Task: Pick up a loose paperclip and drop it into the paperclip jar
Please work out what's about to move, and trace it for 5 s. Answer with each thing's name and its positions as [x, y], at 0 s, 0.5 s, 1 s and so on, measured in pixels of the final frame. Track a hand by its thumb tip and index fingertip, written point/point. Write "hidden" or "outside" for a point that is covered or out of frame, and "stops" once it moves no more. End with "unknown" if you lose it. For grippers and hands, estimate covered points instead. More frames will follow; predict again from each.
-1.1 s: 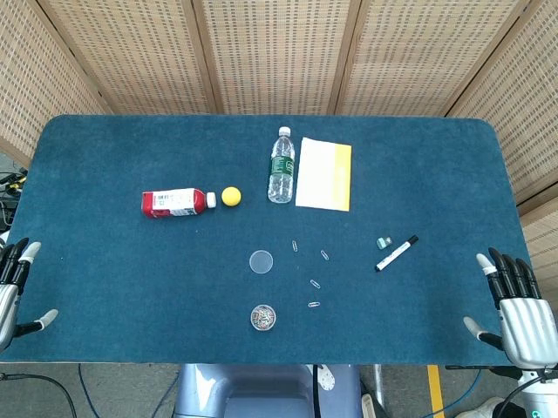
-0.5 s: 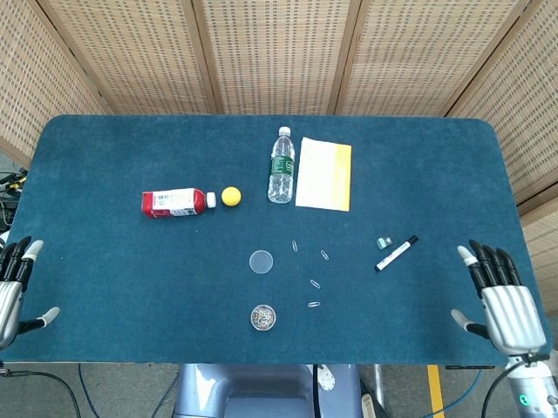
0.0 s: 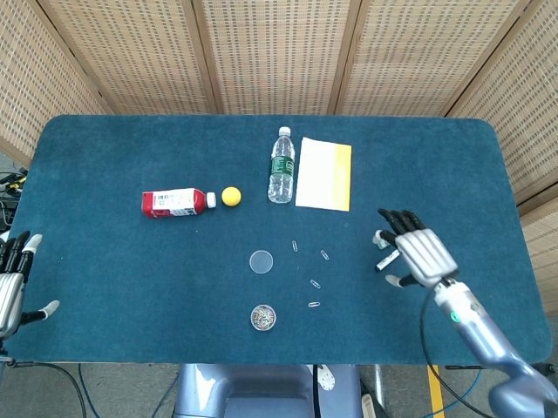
silver paperclip: [324, 255] [324, 255] [324, 255] [324, 255] [324, 255] [323, 255] [321, 255] [311, 254] [299, 254] [274, 284] [257, 311]
right robot hand: [388, 278]/[376, 239] [334, 252]/[329, 229] [324, 258]/[323, 240] [325, 262]/[324, 247] [326, 260]/[326, 246] [325, 259]/[325, 249] [324, 259]/[323, 251] [315, 257]/[315, 252] [303, 255]/[302, 251] [278, 284]/[275, 280] [259, 313]/[255, 309]

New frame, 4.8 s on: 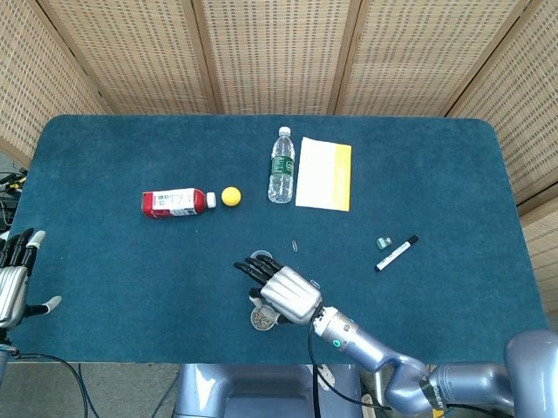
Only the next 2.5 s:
silver paperclip: [257, 311] hidden hidden hidden hidden [266, 320]
right robot hand: [262, 309]/[258, 306] [255, 320]/[250, 315] [260, 317]/[255, 312] [264, 320]/[255, 311] [287, 300]/[267, 272] [308, 280]/[278, 233]

